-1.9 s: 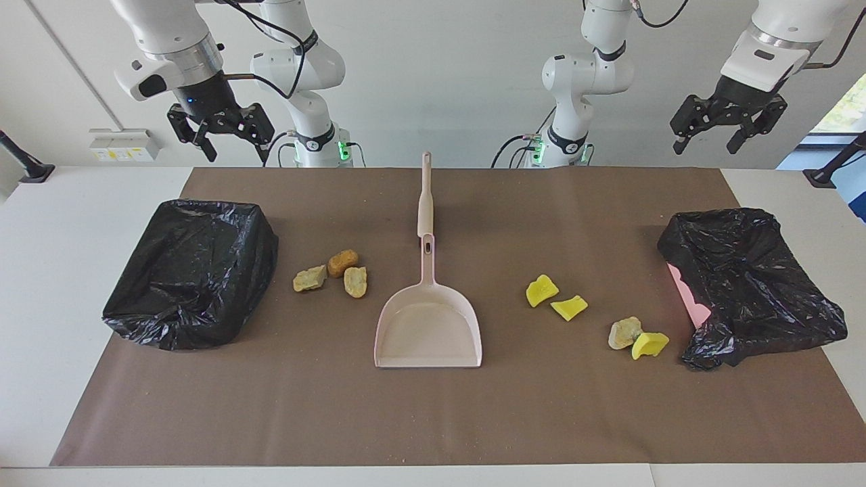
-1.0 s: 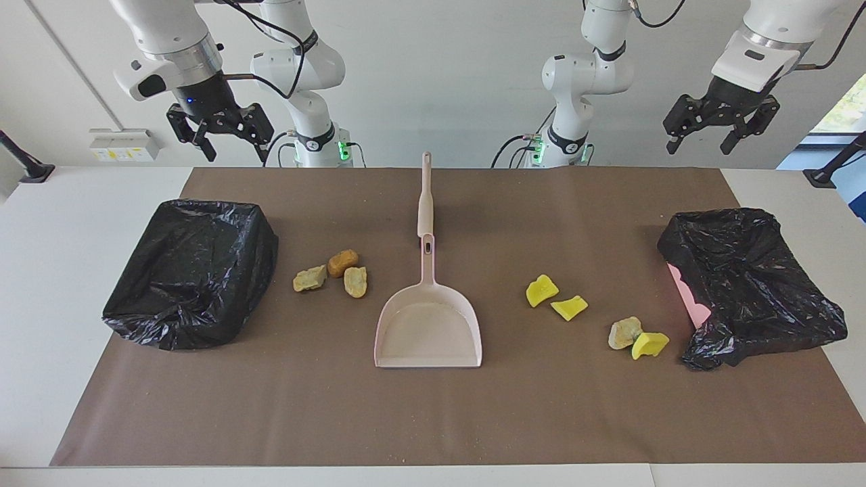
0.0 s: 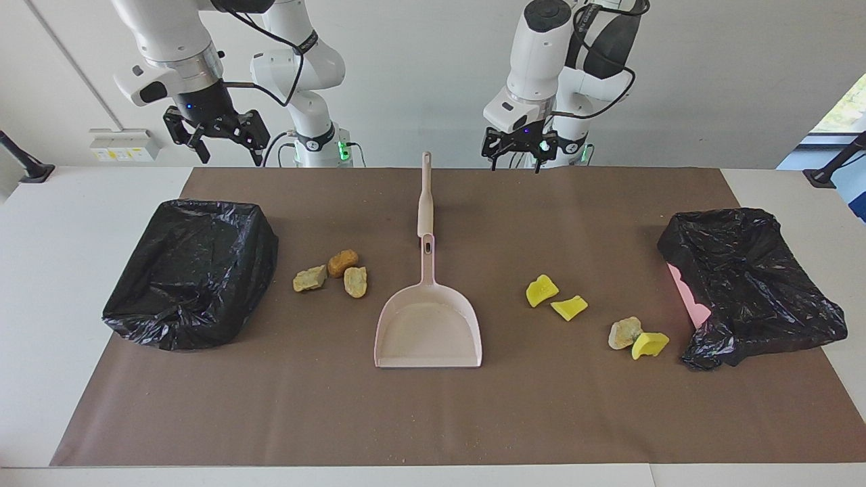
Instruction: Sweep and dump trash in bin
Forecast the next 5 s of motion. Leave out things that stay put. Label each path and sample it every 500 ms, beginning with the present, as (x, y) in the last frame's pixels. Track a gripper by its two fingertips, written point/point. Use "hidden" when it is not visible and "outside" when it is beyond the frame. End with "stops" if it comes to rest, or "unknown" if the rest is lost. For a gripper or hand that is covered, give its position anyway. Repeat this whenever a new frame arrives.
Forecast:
pink dustpan: (428, 321) (428, 321) (428, 321) (428, 321) (428, 321) (428, 321) (428, 321) (429, 321) (432, 317) (436, 290) (443, 264)
pink hand brush: (425, 202) (425, 202) (425, 202) (425, 202) (422, 203) (454, 212) (527, 229) (620, 267) (674, 320) (691, 339) (646, 316)
yellow sponge piece: (649, 345) (649, 345) (649, 345) (649, 345) (649, 345) (649, 345) (649, 345) (649, 345) (649, 345) (649, 344) (634, 335)
robot's left gripper: (496, 169)/(536, 171) (446, 166)/(481, 169) (415, 164)/(446, 171) (415, 167)/(443, 174) (425, 174)/(433, 176) (455, 175)/(464, 177) (532, 184)/(543, 186) (609, 220)/(621, 220) (663, 267)/(676, 267) (682, 287)/(694, 289) (645, 268)/(657, 270)
robot's right gripper: (209, 160)/(257, 163) (212, 163)/(260, 166) (234, 181)/(282, 181) (307, 231)/(351, 232) (362, 244)/(403, 245) (394, 265)/(433, 265) (405, 265)/(442, 264) (413, 266)/(434, 266) (414, 263)/(426, 262) (386, 248)/(396, 240) (391, 236)/(397, 227)

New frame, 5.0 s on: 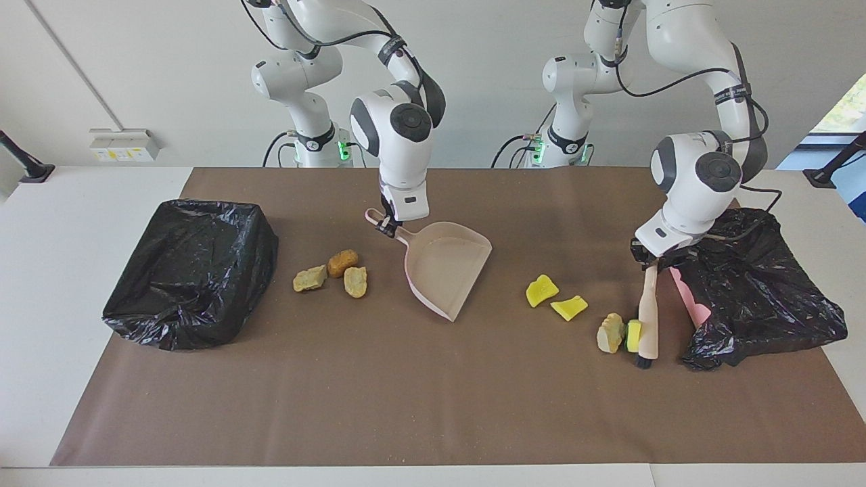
pink dustpan: (442, 264) (455, 263) (463, 262) (463, 262) (458, 262) (449, 261) (408, 259) (284, 258) (175, 243) (163, 232) (153, 224)
pink hand brush: (648, 317) (596, 301) (543, 280) (500, 260) (500, 255) (521, 251) (534, 239) (494, 212) (466, 194) (455, 187) (450, 184)
yellow sponge piece: (541, 289) (522, 274) (499, 257) (477, 246) (469, 246) (461, 245) (423, 242) (306, 237) (200, 221) (198, 214) (194, 207)
yellow sponge piece: (570, 307) (540, 292) (500, 273) (458, 255) (446, 251) (437, 251) (397, 247) (274, 243) (167, 229) (173, 223) (173, 218)
yellow sponge piece: (636, 335) (582, 317) (527, 294) (481, 271) (469, 266) (468, 268) (431, 267) (306, 263) (203, 243) (216, 242) (218, 241)
bread piece with striped crust: (610, 333) (559, 318) (503, 297) (456, 277) (447, 276) (442, 278) (400, 277) (268, 277) (164, 259) (180, 254) (184, 247)
robot's left gripper: (647, 269)/(658, 271) (602, 257)/(612, 260) (560, 242)/(570, 246) (506, 219)/(515, 223) (513, 215)/(522, 218) (517, 212)/(527, 213) (526, 195)/(537, 195) (480, 174)/(489, 173) (452, 162)/(461, 161) (444, 157)/(453, 156) (437, 164)/(446, 164)
robot's right gripper: (390, 236)/(396, 228) (409, 233)/(415, 225) (415, 237)/(422, 229) (416, 237)/(422, 229) (416, 237)/(422, 229) (416, 237)/(422, 229) (359, 226)/(367, 217) (226, 219)/(238, 210) (105, 203)/(118, 194) (80, 203)/(88, 191) (85, 204)/(90, 192)

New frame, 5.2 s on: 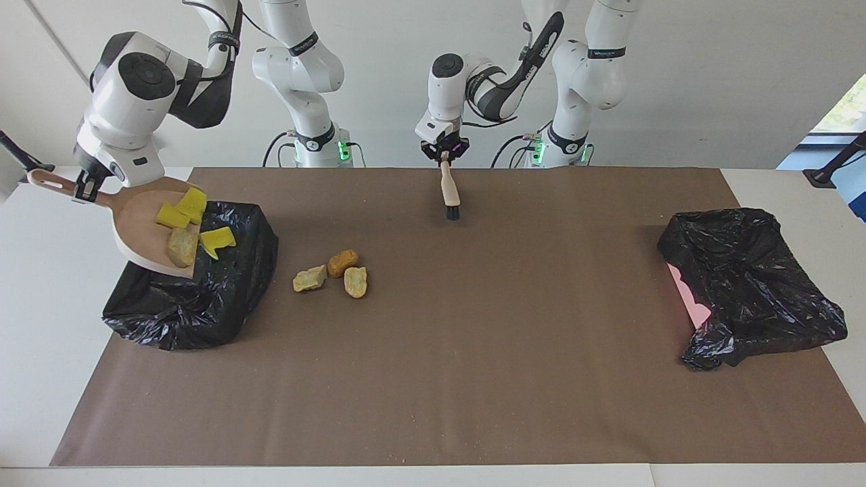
pink dustpan: (149, 222) (138, 215) (134, 195) (190, 199) (283, 243) (369, 305) (445, 329) (464, 334) stops
yellow sponge piece: (172, 216) (193, 235) (193, 244) (180, 248) stops
bread piece with striped crust: (183, 245) (218, 261) stops
robot's left gripper: (438, 165)/(447, 165) (443, 157)/(452, 157) (445, 153)/(454, 153) (435, 154)/(464, 153) (470, 186)/(506, 189) (554, 193)/(600, 197) (635, 167)/(687, 172) (657, 157)/(709, 162) (666, 150)/(718, 154) (665, 147)/(715, 148) (662, 148)/(713, 149)
robot's right gripper: (78, 200)/(83, 187) (72, 189)/(75, 176) (65, 157)/(73, 146) (120, 126)/(134, 121) (249, 180)/(265, 177) (351, 243)/(365, 242) (437, 271)/(450, 271) (458, 279)/(471, 279) (451, 274)/(473, 275) (435, 222)/(474, 222) (437, 164)/(471, 162)

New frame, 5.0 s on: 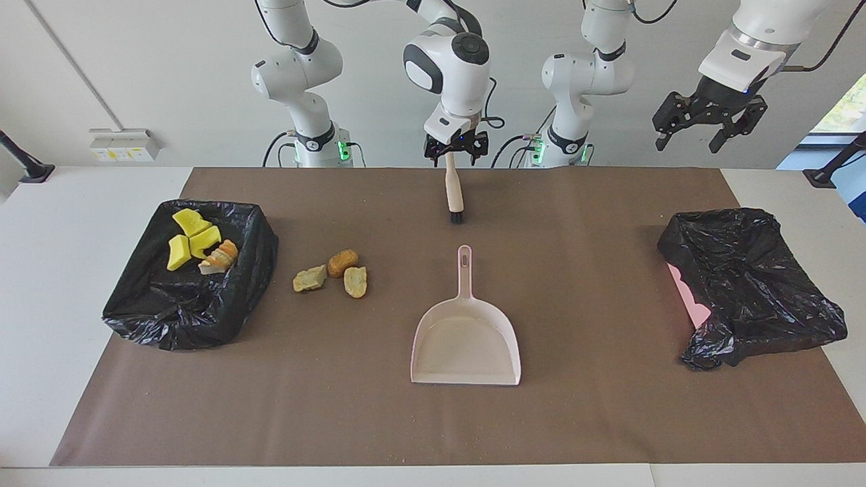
pink dustpan: (465, 337) (465, 337) (465, 337) (465, 337) (465, 337) (461, 337) (451, 332) (457, 315) (452, 293) (448, 274) (448, 260)
pink hand brush: (453, 184) (453, 184) (453, 184) (453, 184) (434, 184) (390, 198) (324, 239) (288, 266) (320, 264) (370, 253) (367, 252)
pale bread chunk: (310, 279) (310, 279) (310, 279) (310, 279) (310, 279) (310, 279) (310, 279) (310, 279) (318, 278) (366, 267) (381, 263)
brown bread chunk: (344, 262) (344, 262) (344, 262) (344, 262) (344, 262) (344, 262) (344, 262) (344, 262) (349, 261) (395, 250) (402, 247)
pale bread chunk: (356, 281) (356, 281) (356, 281) (356, 281) (356, 281) (356, 281) (356, 281) (356, 281) (359, 281) (391, 275) (400, 275)
robot's left gripper: (662, 147)/(712, 149) (621, 190)/(672, 195) (549, 238)/(596, 245) (467, 262)/(507, 271) (449, 266)/(486, 275) (454, 275)/(477, 281) (462, 279)/(475, 282) (489, 263)/(500, 270) (501, 258)/(508, 268) (502, 252)/(505, 262) (504, 239)/(507, 249)
robot's right gripper: (437, 166)/(471, 164) (441, 150)/(472, 147) (433, 153)/(462, 150) (441, 155)/(456, 154) (441, 155)/(449, 155) (391, 158)/(400, 159) (309, 206)/(319, 207) (270, 226)/(281, 225) (305, 226)/(315, 224) (358, 216)/(367, 214) (343, 209)/(353, 208)

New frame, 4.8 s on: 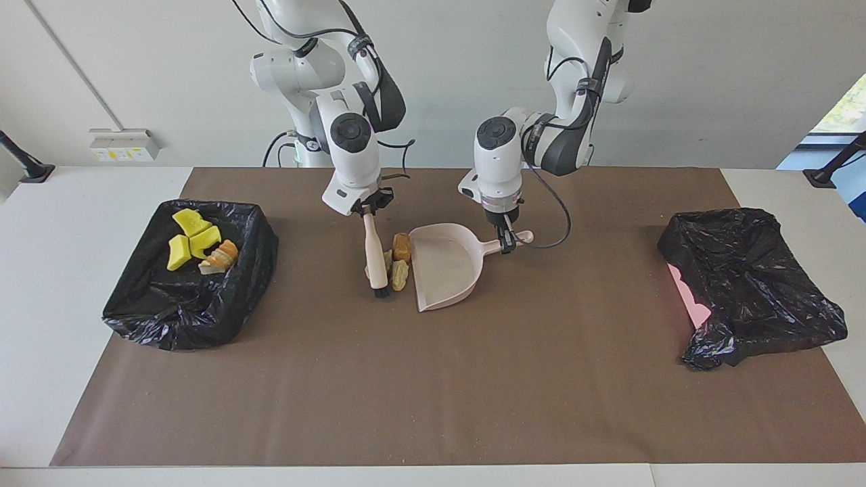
pink dustpan: (448, 262) (449, 257) (449, 254) (456, 257) (478, 264) (549, 255) (637, 244) (738, 233) (798, 232) (818, 243) (826, 237)
pink hand brush: (375, 252) (359, 253) (388, 249) (415, 244) (387, 243) (398, 220) (417, 204) (436, 211) stops
pale bread chunk: (380, 264) (381, 263) (408, 255) (435, 249) (458, 257) (525, 247) (609, 236) (706, 227) (762, 227) (769, 243) (754, 256)
brown bread chunk: (402, 248) (403, 247) (417, 236) (437, 232) (459, 237) (523, 225) (600, 214) (690, 207) (746, 208) (764, 219) (748, 228)
pale bread chunk: (399, 275) (400, 275) (424, 267) (463, 259) (489, 266) (561, 255) (648, 242) (748, 229) (807, 227) (811, 239) (776, 248)
robot's left gripper: (502, 243)/(506, 253) (503, 237)/(506, 247) (503, 237)/(506, 246) (508, 238)/(511, 247) (531, 246)/(535, 256) (595, 245)/(600, 255) (696, 215)/(706, 225) (797, 186)/(812, 195) outside outside outside
robot's right gripper: (363, 215)/(372, 213) (328, 212)/(338, 211) (371, 210)/(380, 208) (402, 207)/(411, 204) (369, 202)/(379, 200) (368, 182)/(378, 182) (415, 164)/(424, 163) (435, 178)/(444, 178) (435, 180)/(446, 180) (419, 191)/(452, 190) (378, 211)/(417, 214)

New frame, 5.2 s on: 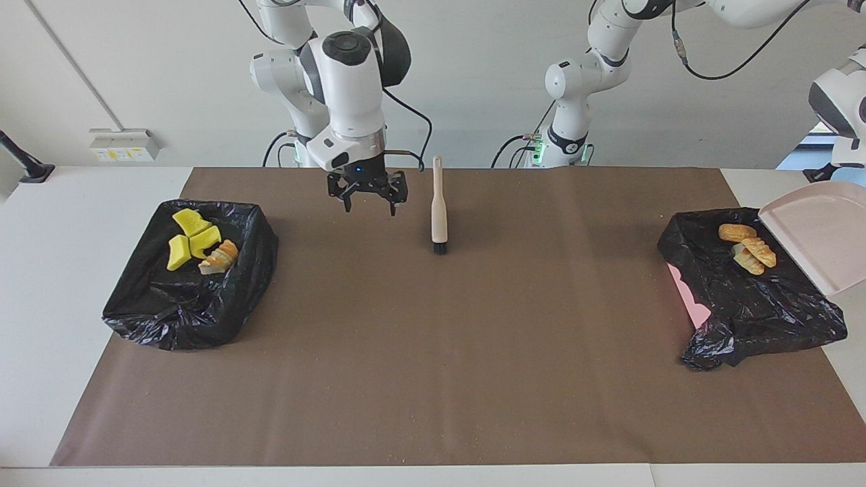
pink dustpan: (829, 231) (796, 239) (691, 283) (595, 314) (507, 342) (472, 343) (437, 344) stops
robot's left gripper: outside (864, 182)/outside (725, 222)/(741, 230) (602, 246)/(618, 251) (509, 274)/(524, 276) (452, 280)/(465, 281) (438, 284)/(451, 286) (441, 278)/(480, 281) (537, 231)/(584, 234) (615, 165)/(666, 169) (646, 162)/(696, 166)
robot's right gripper: (348, 210)/(390, 213) (262, 186)/(308, 193) (192, 169)/(239, 176) (155, 169)/(203, 171) (172, 171)/(222, 171) (176, 171)/(226, 171) (165, 170)/(216, 172) (172, 171)/(223, 172) stops

